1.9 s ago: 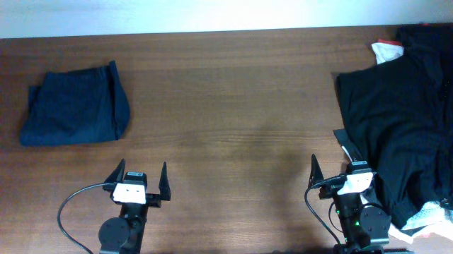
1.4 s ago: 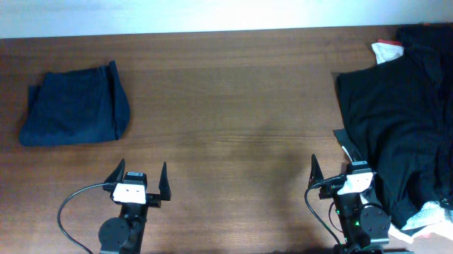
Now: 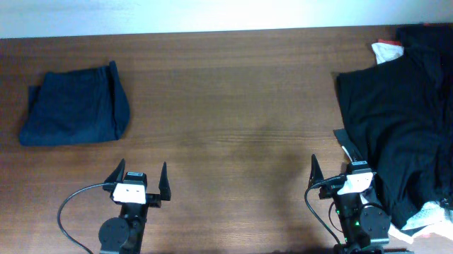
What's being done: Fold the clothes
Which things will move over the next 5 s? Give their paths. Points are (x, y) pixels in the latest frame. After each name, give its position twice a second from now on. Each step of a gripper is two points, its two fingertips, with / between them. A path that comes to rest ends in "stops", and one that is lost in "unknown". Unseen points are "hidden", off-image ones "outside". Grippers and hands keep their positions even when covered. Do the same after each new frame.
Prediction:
black shorts: (401, 128) (401, 128) (401, 128) (401, 128) (401, 128) (401, 128) (401, 128) (404, 128) (403, 131) (379, 129) (342, 124)
robot's left gripper: (125, 161)/(163, 164) (125, 161)/(163, 164) (125, 161)/(163, 164) (125, 154)/(164, 158) (131, 134)/(168, 139) (134, 134)/(170, 138) stops
robot's right gripper: (313, 156)/(350, 151) (313, 156)/(350, 151) (313, 156)/(350, 151) (316, 151)/(354, 147) (319, 116)/(356, 114) (337, 98)/(365, 102) (337, 106)/(358, 109) (353, 108)/(353, 108) (376, 77)/(376, 77) (327, 43)/(327, 43) (269, 82)/(301, 77)

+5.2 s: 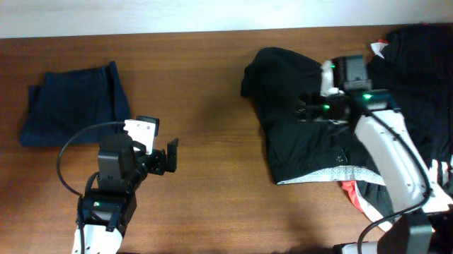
black shorts: (327, 121) (327, 121) (327, 121) (323, 121) (288, 119) (234, 116) (212, 114) (215, 117) (215, 117) (214, 115) (212, 114)
robot's left gripper: (140, 134)/(175, 140) (200, 144)/(227, 151) (258, 174)/(281, 178) (280, 177)/(280, 177) (156, 112)/(156, 112) (149, 182)/(172, 163) (185, 198)/(211, 182) (189, 203)/(214, 184) (202, 212)/(219, 197) (184, 193)/(184, 193) (154, 194)/(170, 176)
robot's right gripper: (298, 108)/(332, 109) (326, 139)/(361, 148) (340, 140)/(375, 152) (340, 140)/(375, 153) (340, 139)/(375, 152) (335, 134)/(368, 147) (317, 121)/(338, 129) (319, 125)/(319, 125) (323, 130)/(324, 130) (323, 140)/(323, 140) (308, 149)/(309, 149)

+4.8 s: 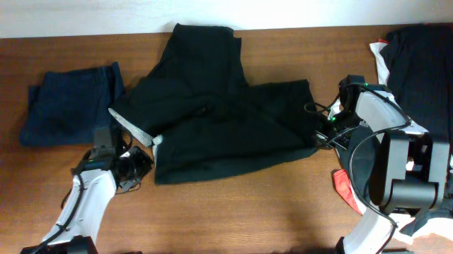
black shorts: (212, 114) (212, 114) (212, 114) (211, 111) (246, 91) (252, 91) (257, 45) (275, 59) (269, 88) (256, 118) (244, 126)
robot's left gripper: (145, 168)/(149, 164) (163, 194)/(181, 176) (163, 184)/(168, 177) (163, 178)/(163, 178) (145, 82)/(145, 82) (103, 49)/(103, 49) outside (144, 19)/(144, 19) (170, 138)/(170, 138) (168, 188)/(168, 188) (168, 189)/(168, 189)
robot's right gripper: (311, 147)/(312, 147) (307, 149)/(308, 149) (307, 149)/(308, 149) (309, 148)/(309, 148) (359, 87)/(359, 88) (426, 35)/(427, 35) outside (395, 30)/(395, 30) (350, 136)/(350, 136) (350, 158)/(350, 158) (363, 126)/(363, 126)

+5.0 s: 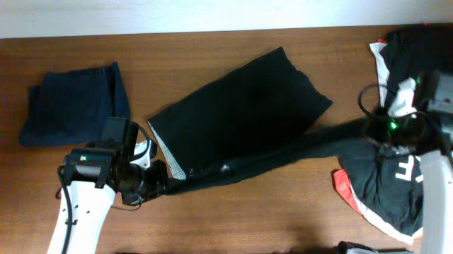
black shorts: (244, 126) (249, 120) (250, 116) (243, 112) (241, 110) (237, 109) (232, 111) (231, 111) (229, 113) (242, 121) (256, 128)
robot's left gripper: (168, 189)/(168, 189) (163, 143)/(163, 143) (159, 132)/(159, 132) (157, 133)/(157, 133) (155, 139)/(155, 139) (155, 139)/(155, 139) (136, 150)/(153, 131) (134, 156)/(155, 137) (140, 163)/(166, 144) (147, 157)/(175, 143) (180, 153)/(193, 147)
robot's right gripper: (363, 126)/(363, 126) (323, 71)/(324, 72) (307, 57)/(307, 57) (295, 47)/(296, 47) (288, 45)/(288, 45) (282, 41)/(282, 41) (287, 76)/(315, 78) (294, 97)/(319, 103) (301, 115)/(301, 115) (330, 145)/(334, 147) (318, 139)/(349, 153)

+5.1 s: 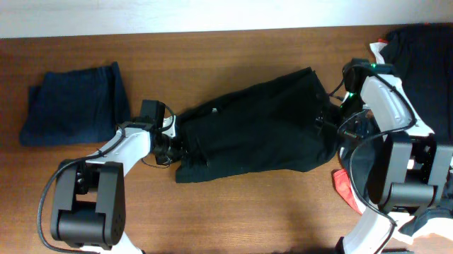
black shorts: (259, 130) (237, 132) (219, 132) (210, 135) (217, 135) (230, 136) (242, 136) (249, 137) (254, 148) (263, 163) (264, 162)
robot's left gripper: (189, 153)/(190, 153) (161, 137)/(161, 137) (158, 129)/(158, 129) (149, 121)/(149, 121) (167, 117)/(167, 117) (243, 121)/(243, 121) (236, 106)/(253, 106) (208, 85)/(226, 82) (197, 133)/(214, 131) (196, 146)/(218, 144) (214, 119)/(241, 120)
robot's right gripper: (318, 134)/(347, 146) (285, 131)/(289, 131) (208, 164)/(212, 162) (219, 150)/(228, 147) (279, 144)/(288, 144) (279, 145)/(287, 145) (300, 140)/(314, 141) (294, 112)/(307, 114) (274, 170)/(287, 171) (307, 114)/(327, 117) (311, 106)/(332, 109)

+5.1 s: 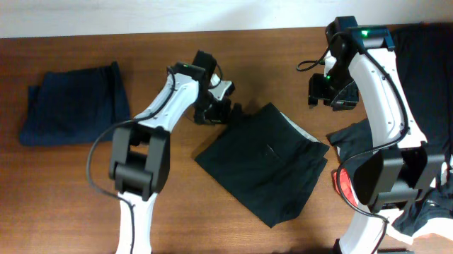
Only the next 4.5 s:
black shorts: (265, 162) (233, 148) (163, 118) (101, 89) (80, 91) (74, 101) stops
robot's left gripper: (218, 125)/(243, 126) (241, 148)/(241, 148) (139, 104)/(140, 104) (79, 70)/(79, 70) (50, 82)/(50, 82) (7, 108)/(41, 89) (118, 89)/(151, 84) (138, 129)/(172, 127) (124, 161)/(162, 156) (106, 179)/(148, 178)
robot's right gripper: (311, 107)/(333, 109) (311, 108)/(333, 110) (321, 108)/(343, 112) (322, 109)/(343, 113) (322, 111)/(344, 114) (318, 110)/(348, 115) (306, 111)/(340, 117) (307, 144)/(342, 150) (318, 154)/(356, 155) (329, 174)/(370, 173)

